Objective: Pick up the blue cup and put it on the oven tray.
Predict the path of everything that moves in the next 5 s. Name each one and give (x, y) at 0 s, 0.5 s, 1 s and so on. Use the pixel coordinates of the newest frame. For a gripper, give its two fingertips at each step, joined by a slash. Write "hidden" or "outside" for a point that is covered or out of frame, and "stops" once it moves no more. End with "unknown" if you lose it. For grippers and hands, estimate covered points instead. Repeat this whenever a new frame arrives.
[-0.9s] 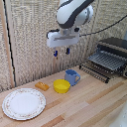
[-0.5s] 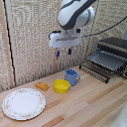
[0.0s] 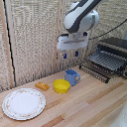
blue cup: (72, 77) (72, 77) (72, 77) (71, 78) (71, 78) (70, 79) (70, 70) (69, 60) (74, 50) (86, 45) (95, 47)
gripper: (76, 56)/(66, 57) (80, 61)/(70, 63) (81, 68)/(72, 70) (81, 74)/(72, 76) (79, 76)/(71, 78) (75, 78)/(73, 79) (75, 71)/(74, 71) (75, 61)/(74, 61) (79, 52)/(78, 52) (91, 46)/(90, 46) (101, 46)/(101, 46)

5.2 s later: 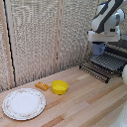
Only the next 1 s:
blue cup: (98, 48) (102, 54) (103, 57)
gripper: (105, 47)/(104, 47) (109, 53)/(108, 53) (110, 56)/(109, 56)

